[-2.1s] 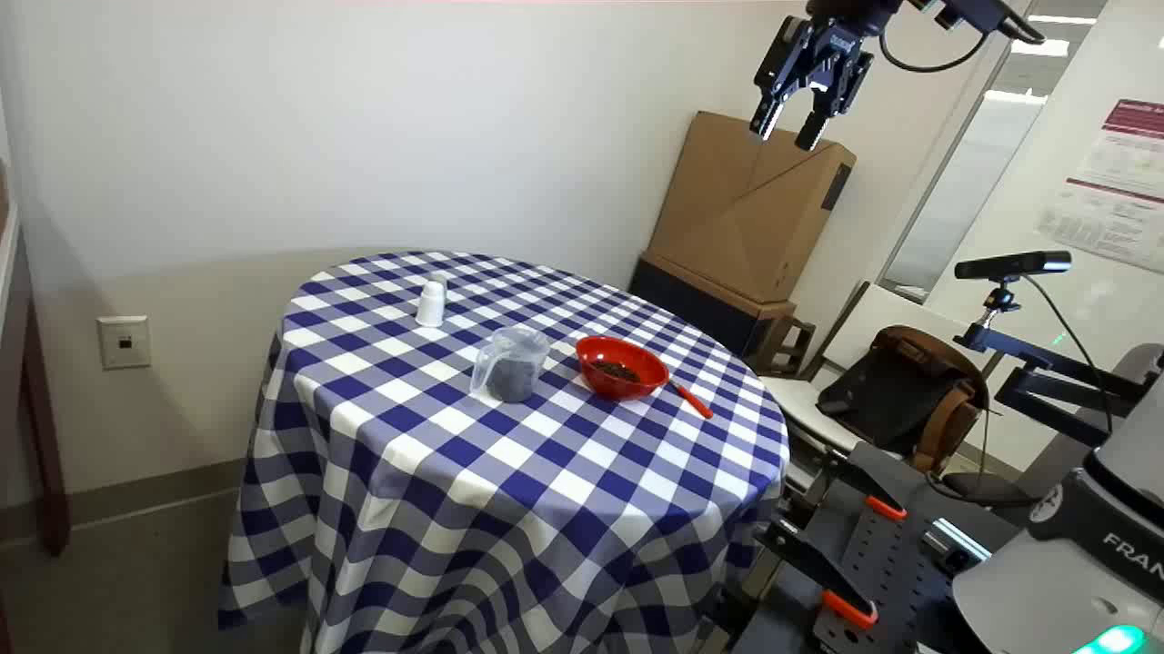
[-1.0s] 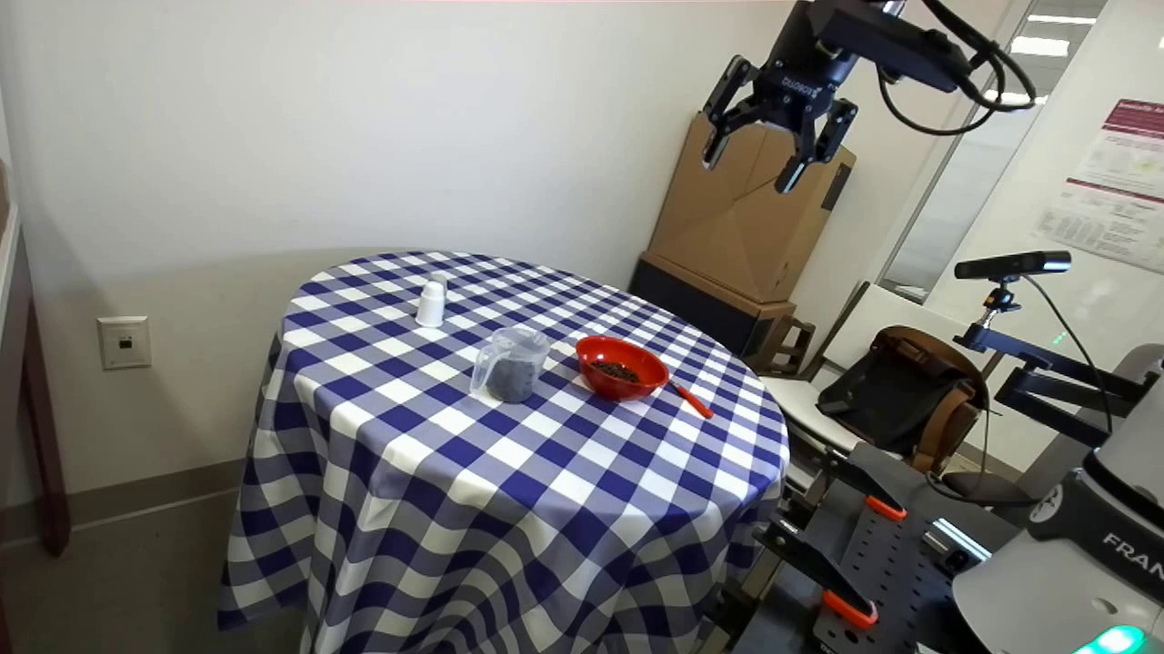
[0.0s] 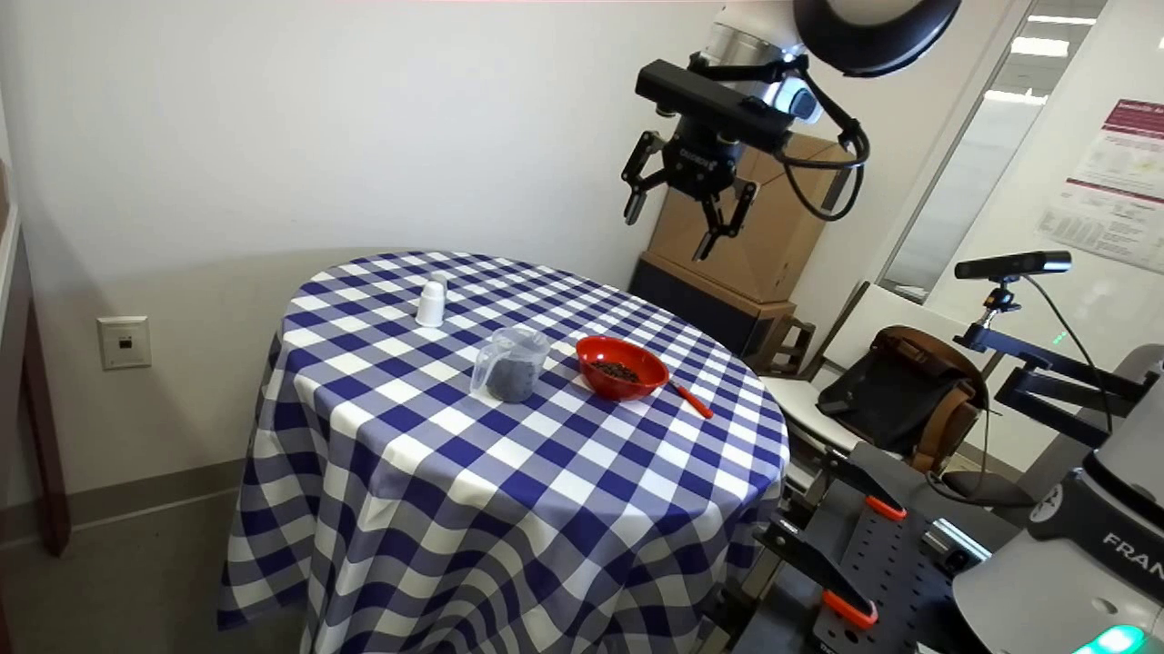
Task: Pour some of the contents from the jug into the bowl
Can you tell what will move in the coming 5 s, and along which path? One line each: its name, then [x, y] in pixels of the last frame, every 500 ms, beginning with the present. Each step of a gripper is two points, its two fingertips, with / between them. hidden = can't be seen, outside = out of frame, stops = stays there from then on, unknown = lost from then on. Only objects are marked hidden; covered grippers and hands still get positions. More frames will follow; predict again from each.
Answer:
clear plastic measuring jug: [511, 365] [511, 365] [511, 365] [511, 365] [511, 365] [511, 365] [512, 365] [519, 367] [525, 364] [550, 345] [585, 323]
gripper: [692, 257]/[631, 223] [621, 266]/[564, 229] [581, 275]/[531, 240] [558, 290]/[515, 258] [534, 317]/[488, 283] [524, 343]/[477, 308] [520, 365]/[481, 336] [506, 365]/[493, 354] [512, 363]/[498, 352] [541, 343]/[526, 333] [584, 316]/[568, 308]

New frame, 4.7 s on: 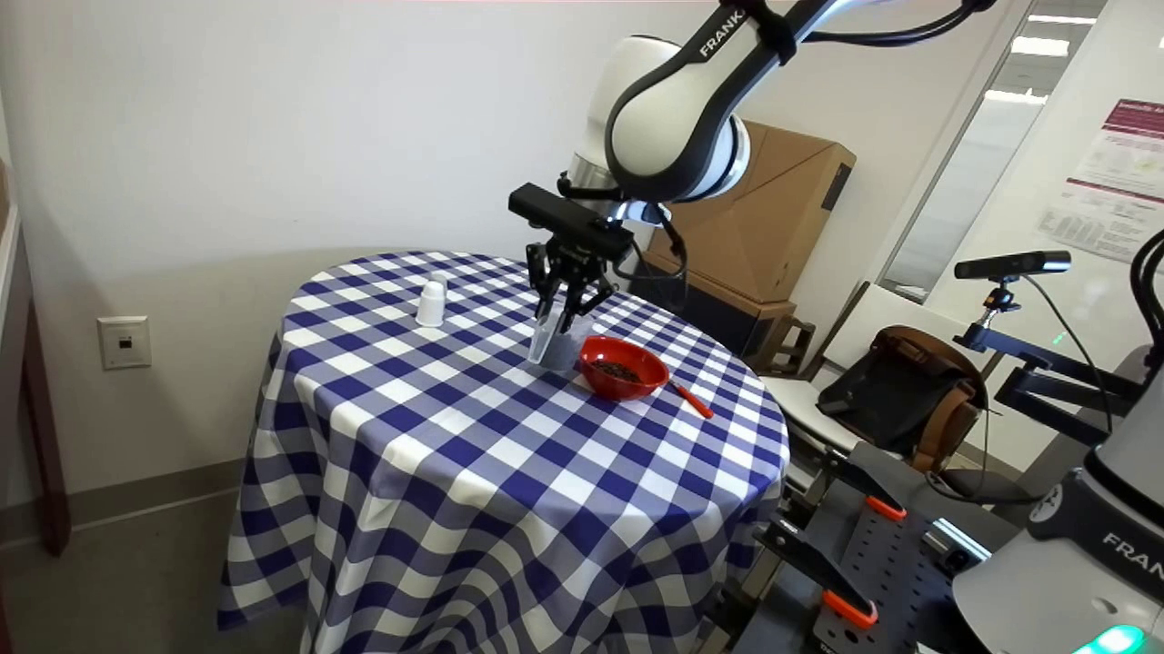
clear plastic measuring jug: [560, 336] [598, 317] [635, 298] [667, 280] [684, 271] [693, 280] [692, 294] [687, 299] [682, 302] stops
gripper: [555, 331]/[540, 323] [603, 309]/[586, 302] [659, 290]/[643, 286] [696, 277]/[683, 275] [721, 265]/[714, 264] [727, 269]/[720, 268] [736, 294]/[733, 295] [725, 282]/[723, 286] [712, 290]/[712, 297] [707, 285]/[709, 293] [694, 278]/[698, 289]

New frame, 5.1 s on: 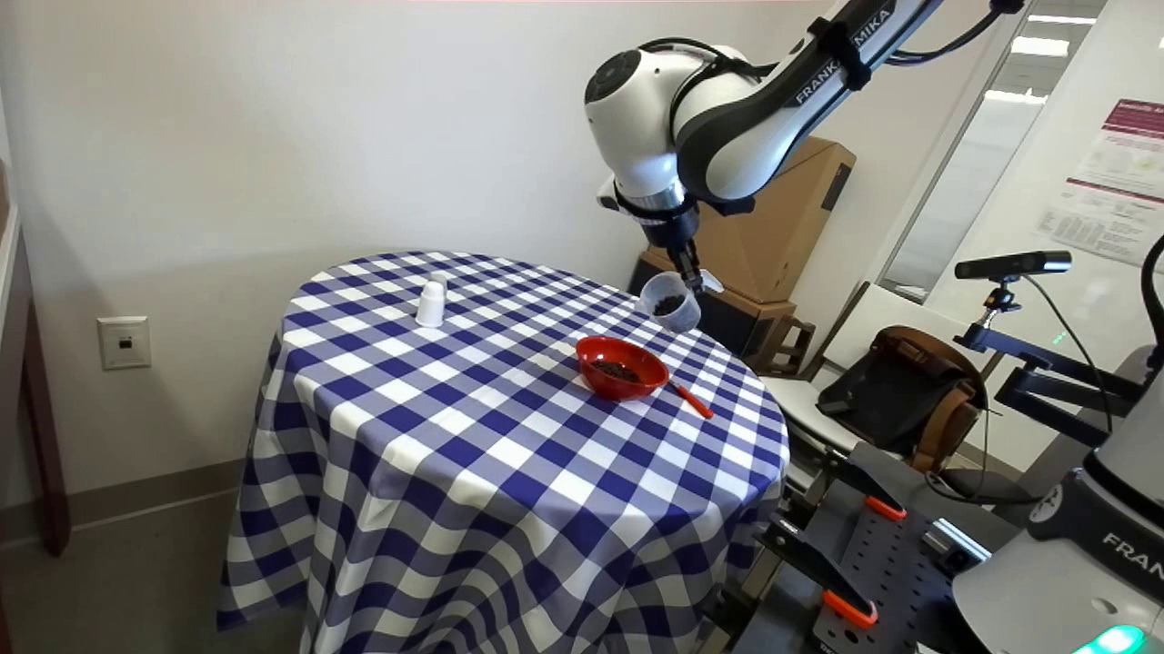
clear plastic measuring jug: [673, 302] [665, 298] [657, 295] [645, 291] [632, 289] [625, 291] [619, 299] [618, 304] [619, 305] [622, 306] [631, 306]
gripper: [691, 276]/[696, 288] [678, 275]/[683, 288] [672, 275]/[679, 288] [658, 263]/[666, 277] [654, 256]/[662, 269] [655, 251]/[664, 264] [658, 252]/[667, 265] [662, 251]/[671, 264] [663, 249]/[673, 262] [668, 257]/[678, 270] [669, 289]/[677, 302]

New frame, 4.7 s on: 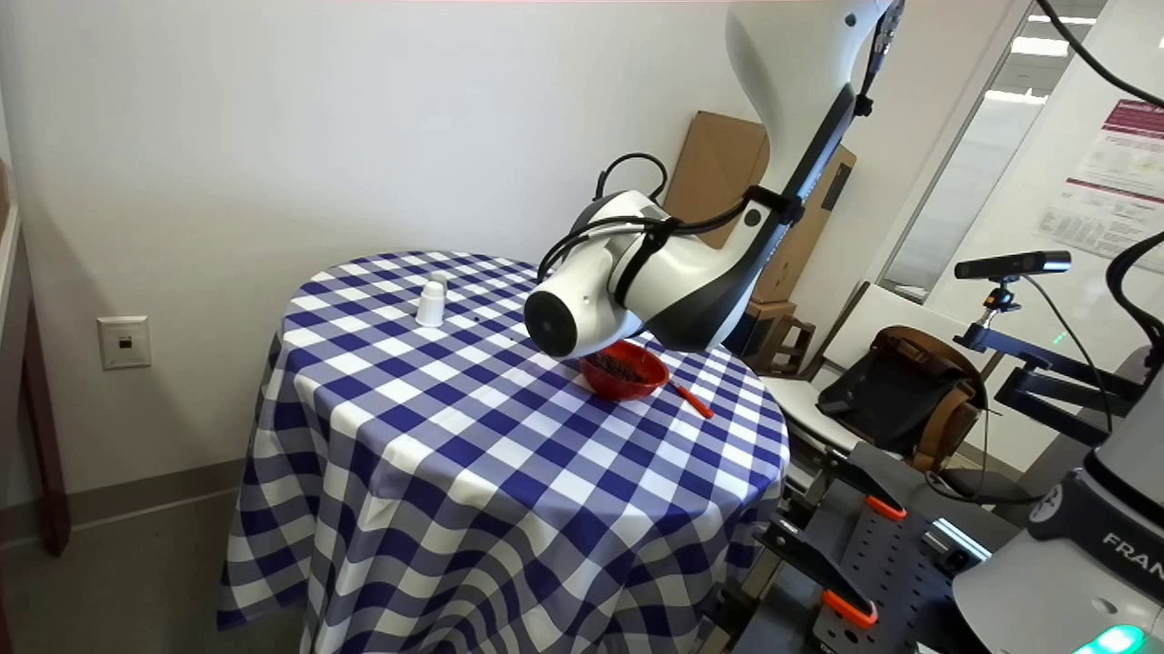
clear plastic measuring jug: [624, 307] [637, 305] [650, 302] [624, 301] [574, 301] [523, 300] [513, 326] [520, 354] [526, 369] stops
gripper: [671, 271]/[680, 284] [667, 293]/[673, 307] [670, 288]/[672, 302] [676, 257]/[673, 268] [625, 260]/[617, 265] [556, 289]/[545, 290] [545, 327]/[535, 328] [555, 347]/[546, 349] [562, 371]/[554, 375] [571, 368]/[552, 376] [604, 313]/[578, 319]

